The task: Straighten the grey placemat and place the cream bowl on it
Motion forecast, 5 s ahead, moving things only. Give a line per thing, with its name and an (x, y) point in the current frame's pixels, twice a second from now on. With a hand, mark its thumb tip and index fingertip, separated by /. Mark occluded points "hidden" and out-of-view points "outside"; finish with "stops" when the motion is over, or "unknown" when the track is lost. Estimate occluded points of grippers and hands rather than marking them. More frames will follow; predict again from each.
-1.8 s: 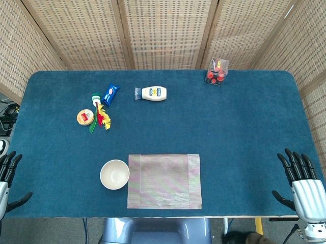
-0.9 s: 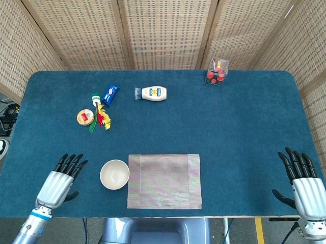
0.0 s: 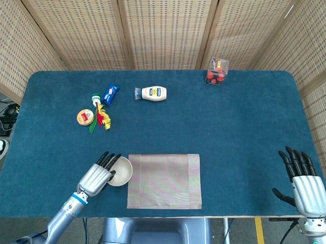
cream bowl: (118, 171) (89, 149) (62, 143) (52, 142) stops
left robot hand: (109, 182)/(115, 173) (82, 163)/(84, 159) (59, 158)/(59, 155) (54, 153)/(50, 132) (83, 173)/(86, 152) (114, 196)/(122, 187) (124, 205)/(131, 199) (126, 206)/(133, 200) (128, 205)/(135, 198) (131, 203)/(137, 198) (134, 199)/(138, 199)

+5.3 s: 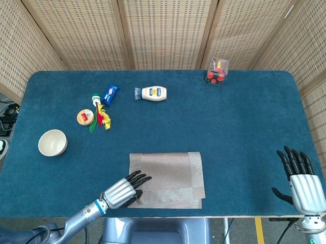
grey placemat: (166, 180) (165, 180) (164, 168) (154, 152) (153, 152) (153, 152) (153, 152) (153, 152) (152, 152) (153, 154) (156, 160)
left robot hand: (136, 198)/(138, 198) (145, 169)/(147, 167) (129, 123)/(130, 120) (100, 120)/(96, 104) (70, 138)/(59, 101) (43, 160)/(30, 121) (38, 174)/(27, 134) (38, 176)/(27, 136) (39, 175)/(28, 135) (39, 175)/(29, 135) (41, 176)/(31, 136)
right robot hand: (272, 188)/(278, 151) (272, 187)/(278, 150) (274, 187)/(280, 149) (270, 188)/(274, 151) (254, 191)/(247, 157) (228, 191)/(211, 164) (213, 191)/(192, 167) (201, 186)/(182, 166) (191, 182)/(174, 164) (184, 179)/(174, 168) (182, 181)/(180, 177)

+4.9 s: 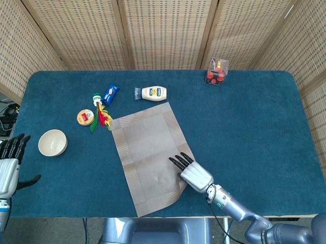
grey placemat: (154, 159) (168, 165) (189, 163) (193, 152) (191, 152) (191, 152) (191, 152) (191, 152) (191, 152) (191, 152) (195, 152)
left robot hand: (40, 175)/(30, 136) (42, 176)/(33, 137) (42, 176)/(34, 137) (42, 174)/(32, 135) (46, 174)/(39, 136) (62, 172)/(63, 135) (91, 167)/(102, 137) (120, 162)/(137, 142) (132, 157)/(150, 143) (140, 156)/(158, 144) (145, 157)/(161, 146)
right robot hand: (180, 178)/(178, 174) (198, 177)/(196, 173) (222, 155)/(219, 152) (212, 131)/(205, 126) (208, 138)/(192, 122) (234, 157)/(227, 127) (253, 175)/(255, 139) (258, 182)/(265, 146) (259, 180)/(268, 144) (261, 180)/(270, 143) (261, 179)/(271, 143)

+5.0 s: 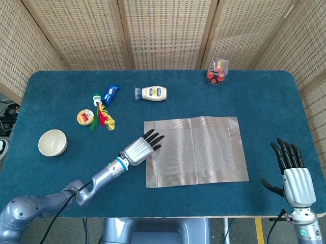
grey placemat: (195, 152) (196, 151) (197, 151) (192, 155) (172, 164) (159, 165) (158, 165) stops
left robot hand: (145, 157)/(161, 146) (147, 156)/(160, 147) (151, 155)/(158, 149) (146, 162)/(153, 157) (127, 176)/(134, 172) (112, 170)/(119, 165) (111, 167)/(119, 161) (106, 167)/(123, 155) (72, 163)/(85, 138) (53, 161)/(59, 145) (46, 158)/(47, 153)
right robot hand: (261, 179)/(271, 143) (260, 179)/(271, 143) (260, 180)/(271, 143) (259, 181)/(269, 144) (256, 183)/(265, 147) stops

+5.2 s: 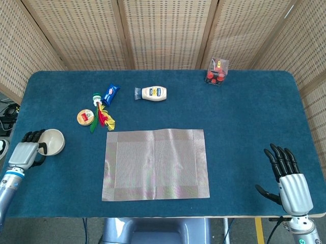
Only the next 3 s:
cream bowl: (50, 142) (66, 135) (132, 150) (156, 162) (154, 162) stops
left robot hand: (45, 157)/(45, 154) (59, 150)/(61, 146) (119, 161)/(122, 158) (143, 171)/(145, 169) (140, 171)/(148, 161) (116, 159)/(129, 129) (65, 166)/(63, 130)
right robot hand: (256, 185)/(264, 149) (257, 185)/(266, 149) (258, 184)/(268, 148) (260, 183)/(270, 147) (260, 183)/(272, 147) (260, 184)/(271, 148) (264, 184)/(273, 148)

